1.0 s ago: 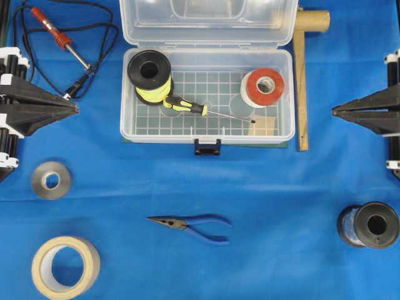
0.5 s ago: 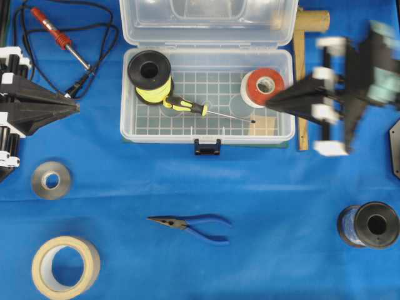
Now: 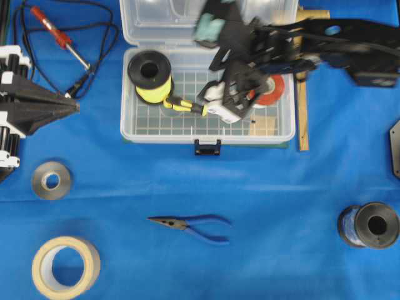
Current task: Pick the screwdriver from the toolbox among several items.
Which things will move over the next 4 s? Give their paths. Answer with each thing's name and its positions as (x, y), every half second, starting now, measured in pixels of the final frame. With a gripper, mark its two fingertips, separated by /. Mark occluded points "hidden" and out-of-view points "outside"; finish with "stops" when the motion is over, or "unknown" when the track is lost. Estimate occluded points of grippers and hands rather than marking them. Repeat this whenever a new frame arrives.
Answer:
yellow and black screwdriver: (208, 111) (208, 111) (210, 107) (214, 108) (218, 141) (201, 198) (197, 202) stops
robot's right gripper: (200, 100)/(218, 67) (182, 113)/(201, 86) (186, 111)/(194, 99) (194, 96)/(202, 83) (190, 151)/(196, 134) (171, 202)/(175, 187) (173, 213)/(179, 193) (179, 192)/(191, 150) (261, 164)/(268, 116)

